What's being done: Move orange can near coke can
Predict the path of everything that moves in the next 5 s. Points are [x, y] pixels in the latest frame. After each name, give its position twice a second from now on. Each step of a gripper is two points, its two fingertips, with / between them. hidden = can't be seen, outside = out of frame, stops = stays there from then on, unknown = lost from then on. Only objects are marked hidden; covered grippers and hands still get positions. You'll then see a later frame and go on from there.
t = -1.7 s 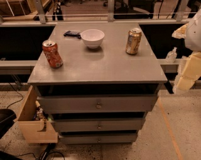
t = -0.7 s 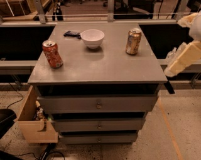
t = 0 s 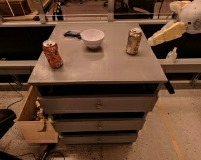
robot gripper: [150, 42]/[171, 6] [145, 42]/[167, 8] [141, 41]/[163, 11] [133, 46]/[155, 21] [132, 47]/[155, 27] [134, 44]/[156, 29] [136, 42]/[157, 29] [131, 42]/[152, 30] [128, 42]/[146, 32] [126, 41]/[140, 33] [123, 40]/[135, 34]

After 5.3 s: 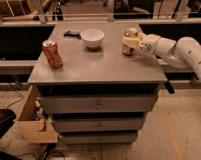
orange can: [130, 42] [128, 41] [124, 38] [115, 43] [104, 48] [94, 49] [86, 50] [80, 55] [73, 60] [72, 60] [71, 60]
robot gripper: [123, 40]/[134, 34] [121, 39]/[132, 33] [117, 36]/[128, 30] [107, 41]/[118, 34] [96, 47]/[107, 39] [86, 48]/[97, 40] [78, 50]/[89, 41] [71, 54]/[82, 46] [64, 58]/[75, 50] [63, 59]/[74, 51] [61, 60]/[74, 50]

